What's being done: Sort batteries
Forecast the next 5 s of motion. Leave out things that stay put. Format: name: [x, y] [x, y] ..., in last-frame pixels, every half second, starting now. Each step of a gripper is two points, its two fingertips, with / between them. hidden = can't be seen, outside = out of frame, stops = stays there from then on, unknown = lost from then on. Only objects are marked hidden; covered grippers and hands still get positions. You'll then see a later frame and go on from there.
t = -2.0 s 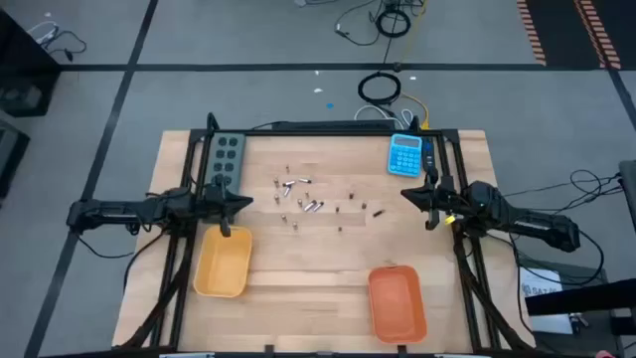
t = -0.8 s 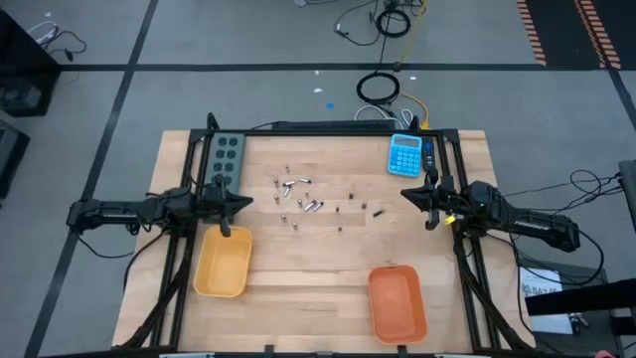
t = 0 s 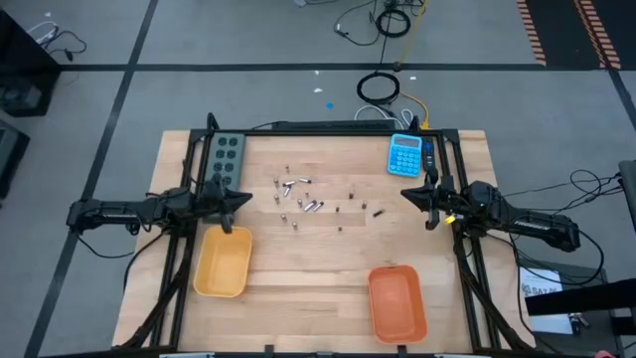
robot's left gripper: [253, 197]/[253, 197] [246, 179]/[246, 179] [242, 171]/[242, 171] [247, 161]/[248, 162] [265, 161]/[265, 161] [272, 172]/[273, 173] [270, 161]/[275, 172] [274, 170]/[277, 180] [277, 174]/[280, 183] [278, 179]/[281, 188] [279, 181]/[282, 189]
robot's right gripper: [401, 192]/[401, 192] [403, 184]/[403, 184] [407, 175]/[407, 175] [412, 168]/[412, 168] [400, 159]/[400, 159] [371, 164]/[371, 164] [355, 160]/[356, 158] [355, 170]/[358, 164] stops

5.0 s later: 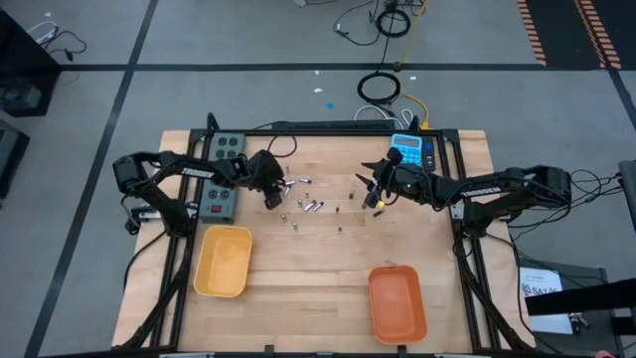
yellow tray: [223, 262] [223, 262] [226, 261] [233, 261] [239, 261] stops
robot's left gripper: [279, 181]/[282, 189] [280, 173]/[281, 175] [245, 233]/[246, 234] [240, 250]/[246, 258] [259, 254]/[265, 262] [271, 242]/[274, 248] [265, 196]/[269, 203] [264, 178]/[269, 189] [274, 190]/[277, 200] [278, 194]/[281, 203] [279, 198]/[281, 202]

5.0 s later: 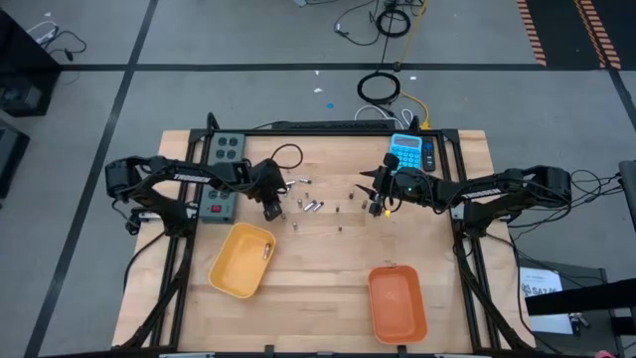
yellow tray: [241, 261] [241, 261] [241, 261] [241, 261] [243, 261] [252, 261] [260, 262] [264, 263] [266, 263] [267, 263] [271, 263]
silver battery: [266, 251] [264, 251] hidden hidden hidden hidden hidden hidden hidden [282, 257] [284, 256]
robot's left gripper: [279, 198]/[281, 202] [282, 192]/[283, 195] [251, 219]/[252, 220] [244, 245]/[245, 249] [243, 259]/[244, 263] [244, 258]/[244, 268] [270, 257]/[272, 265] [283, 249]/[289, 256] [284, 215]/[290, 222] [260, 225]/[263, 233] [246, 236]/[249, 245]

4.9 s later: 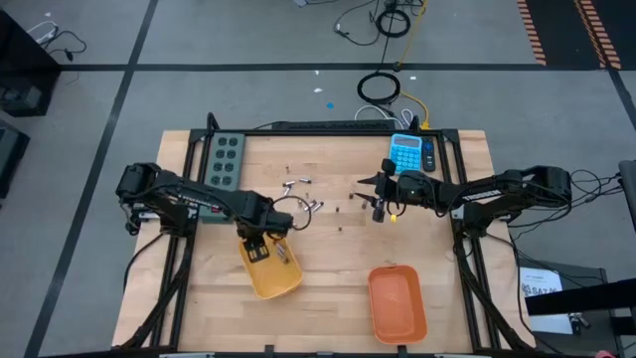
robot's left gripper: [248, 234]/[251, 243] [251, 237]/[254, 246] [268, 205]/[272, 214] [276, 170]/[280, 178] [281, 165]/[285, 174] [285, 161]/[289, 172] [289, 168]/[289, 170] [292, 160]/[292, 161] [292, 200]/[292, 202] [278, 246]/[279, 249] [270, 253]/[271, 256]

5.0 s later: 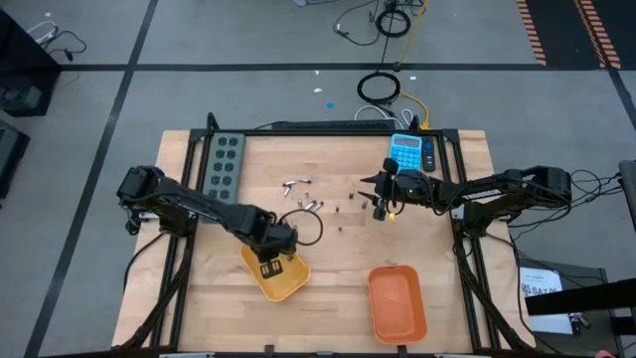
yellow tray: [274, 263] [268, 266] [262, 263] [257, 249] stops
silver battery: [285, 256] hidden hidden [249, 264] stops
robot's left gripper: [270, 253]/[271, 256] [251, 265]/[251, 268] [245, 242]/[245, 251] [243, 216]/[240, 224] [274, 209]/[275, 219] [287, 200]/[291, 213] [286, 203]/[289, 216] [284, 211]/[287, 223] [287, 215]/[289, 223] [284, 218]/[285, 221] [275, 230]/[276, 232]

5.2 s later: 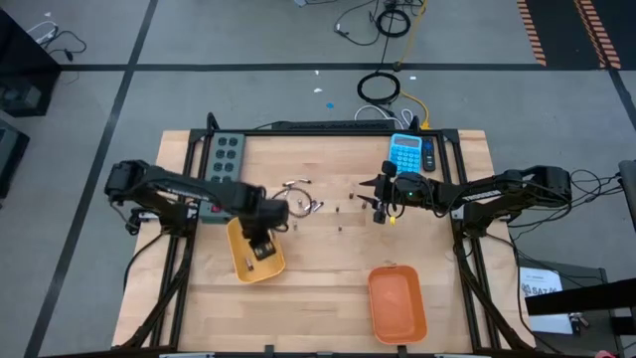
robot's left gripper: [260, 245]/[262, 247] [273, 235]/[277, 245] [290, 212]/[293, 223] [296, 215]/[300, 228] [300, 219]/[302, 232] [301, 220]/[303, 234] [301, 223]/[302, 234] [301, 227]/[301, 229] [281, 234]/[282, 236] [261, 237]/[265, 242] [272, 236]/[275, 243]

